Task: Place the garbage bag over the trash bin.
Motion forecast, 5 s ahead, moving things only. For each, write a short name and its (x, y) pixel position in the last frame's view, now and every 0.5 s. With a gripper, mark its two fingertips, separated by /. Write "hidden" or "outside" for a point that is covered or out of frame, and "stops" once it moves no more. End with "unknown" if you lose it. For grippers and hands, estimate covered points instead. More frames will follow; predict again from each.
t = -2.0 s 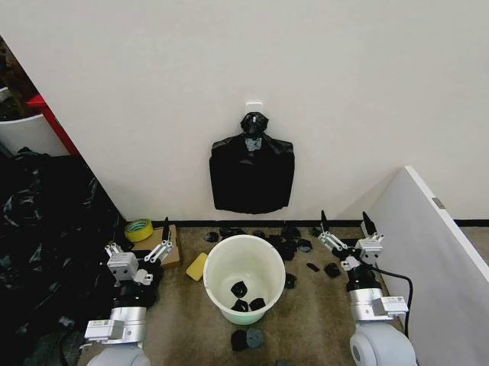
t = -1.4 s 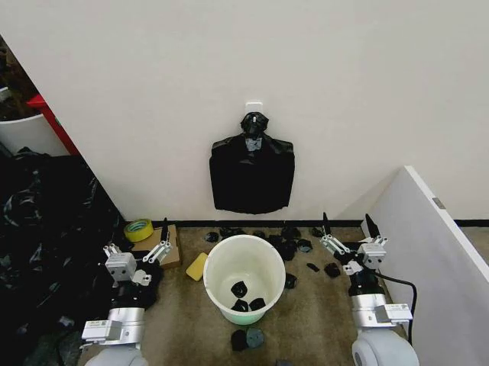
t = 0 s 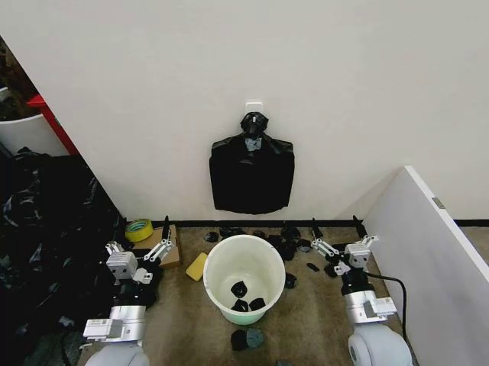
black garbage bag: (252, 169) (252, 169) (252, 169) (252, 169) (252, 169) (251, 169) (251, 165) (251, 172) (251, 176) (250, 180) (247, 183)
robot's left gripper: (127, 220)/(166, 219) (118, 223)/(158, 220) (116, 225)/(155, 221) (118, 227)/(156, 224) (118, 229)/(156, 225) (118, 232)/(156, 227) (118, 230)/(156, 225) (115, 226)/(152, 220) (112, 224)/(149, 219) (111, 222)/(148, 216) (111, 218)/(148, 212)
robot's right gripper: (352, 216)/(316, 220) (303, 187)/(285, 180) (260, 161)/(250, 145) (257, 151)/(247, 137) (257, 141)/(254, 136) (254, 144)/(254, 144) (250, 181)/(250, 181) (244, 244)/(243, 244) (232, 266)/(232, 266) (235, 255)/(234, 256) (283, 235)/(266, 237)

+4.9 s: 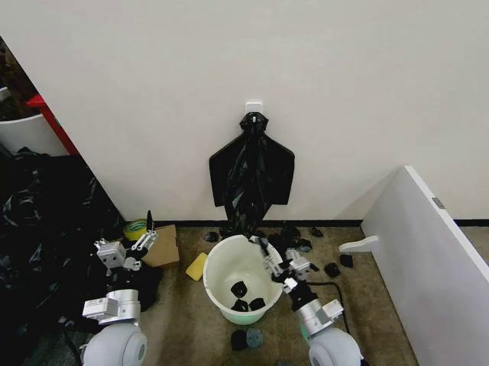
black garbage bag: (249, 184) (238, 181) (240, 181) (241, 181) (258, 182) (268, 181) (264, 179) (260, 177) (254, 176) (249, 175) (255, 175)
robot's left gripper: (111, 219)/(148, 213) (113, 219)/(149, 212) (114, 222)/(149, 215) (114, 224)/(149, 218) (113, 226)/(149, 218) (113, 226)/(149, 219) (113, 226)/(149, 219) (129, 206)/(165, 204) (201, 178)/(223, 203) (212, 179)/(223, 204) (224, 185)/(228, 195)
robot's right gripper: (271, 236)/(258, 241) (282, 219)/(249, 233) (246, 204)/(218, 230) (241, 196)/(216, 217) (267, 195)/(249, 207) (288, 196)/(275, 204) (285, 196)/(284, 196) (264, 192)/(263, 193) (250, 192)/(250, 192) (244, 190)/(244, 190) (244, 189)/(244, 189)

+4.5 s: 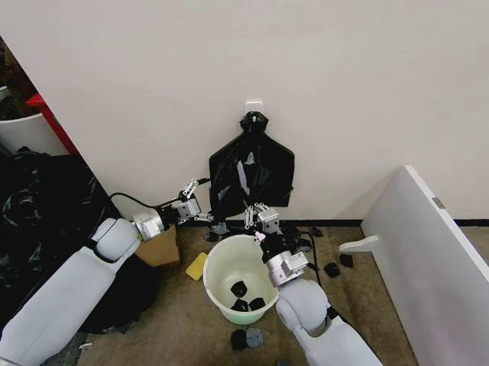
black garbage bag: (249, 175) (255, 175) (258, 175) (235, 180) (241, 190) (243, 208) (242, 231) (241, 254) (238, 259) (238, 271) (238, 278)
robot's left gripper: (212, 179)/(223, 204) (224, 185)/(228, 195) (224, 179)/(224, 180) (198, 169)/(198, 169) (194, 192)/(194, 192) (194, 197)/(194, 197) (203, 207)/(204, 207) (208, 233)/(208, 233) (205, 234)/(205, 234) (208, 248)/(208, 248) (194, 257)/(194, 257)
robot's right gripper: (244, 190)/(244, 190) (244, 189)/(244, 189) (246, 189)/(246, 189) (254, 199)/(254, 199) (269, 223)/(269, 223) (289, 228)/(289, 228) (286, 214)/(286, 214) (279, 245)/(279, 245) (274, 249)/(274, 249) (269, 266)/(269, 266) (280, 284)/(280, 284)

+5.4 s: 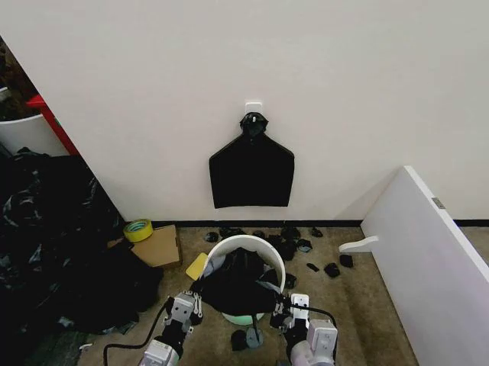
black garbage bag: (238, 284) (239, 286) (239, 288) (241, 291) (243, 296) (241, 299) stops
robot's left gripper: (201, 277)/(201, 277) (199, 293)/(199, 293) (195, 297)/(195, 297) (197, 305)/(197, 305) (200, 304)/(200, 304) (194, 309)/(201, 310) (167, 314)/(196, 319) (156, 303)/(191, 308) (185, 287)/(217, 296) (159, 314)/(192, 324) (145, 325)/(179, 333)
robot's right gripper: (274, 294)/(274, 294) (274, 310)/(274, 310) (279, 304)/(279, 304) (281, 307)/(281, 307) (285, 304)/(285, 304) (286, 311)/(278, 311) (303, 316)/(273, 320) (303, 295)/(268, 297) (282, 282)/(250, 284) (274, 291)/(242, 295) (278, 302)/(246, 307)

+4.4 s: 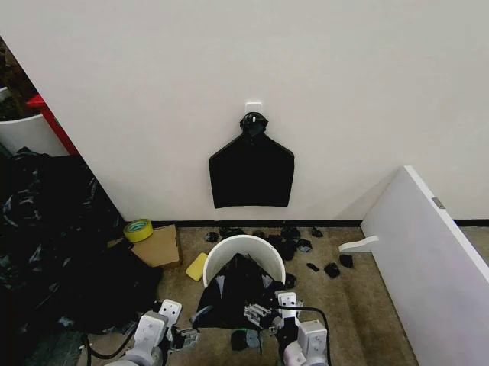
black garbage bag: (238, 296) (239, 297) (239, 297) (239, 297) (239, 297) (234, 291) (224, 281) (224, 274) (231, 277) (235, 279) (236, 279)
pale green trash bin: (244, 279) (244, 279) (244, 279) (244, 279) (244, 279) (244, 276) (243, 270) (247, 271) (253, 283) stops
robot's left gripper: (161, 313)/(195, 323) (146, 323)/(180, 332) (148, 304)/(183, 314) (163, 228)/(195, 227) (131, 228)/(160, 218) (128, 236)/(157, 225) (127, 239)/(157, 229) (130, 242)/(160, 232) (134, 243)/(164, 233) stops
robot's right gripper: (276, 291)/(244, 294) (277, 301)/(245, 307) (273, 287)/(240, 293) (269, 238)/(241, 244) (265, 228)/(244, 240) (266, 236)/(252, 244) (263, 243)/(261, 245) (279, 255)/(278, 255) (288, 278)/(286, 277) (288, 269)/(272, 260) (281, 284)/(255, 272)

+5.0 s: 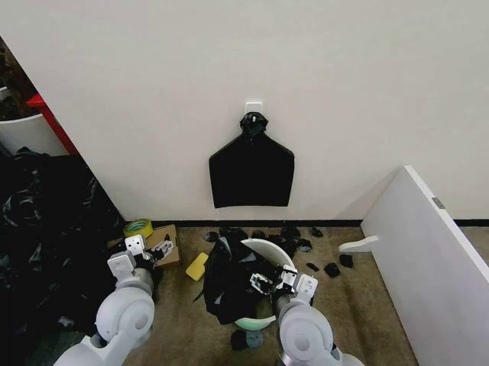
black garbage bag: (236, 279) (236, 279) (236, 279) (240, 280) (240, 284) (239, 285) (238, 287) (236, 288) (237, 279) (238, 268) (247, 253)
pale green trash bin: (256, 284) (256, 284) (256, 284) (256, 284) (256, 284) (256, 284) (256, 284) (256, 284) (251, 280) (245, 275) (245, 265)
robot's left gripper: (136, 246)/(166, 236) (136, 246)/(166, 235) (136, 245)/(166, 235) (171, 253)/(200, 246) (201, 276)/(229, 272) (199, 273)/(227, 268) (198, 275)/(227, 270) (205, 283)/(230, 277) (216, 280)/(226, 278) (209, 268)/(211, 267) (205, 251)/(207, 251)
robot's right gripper: (281, 284)/(255, 272) (269, 286)/(256, 280) (263, 285)/(263, 285) (268, 268)/(268, 268) (266, 274)/(266, 274) (260, 275)/(260, 275) (255, 280)/(255, 280) (252, 278)/(252, 278) (255, 278)/(255, 278) (273, 255)/(273, 255) (297, 238)/(297, 238)

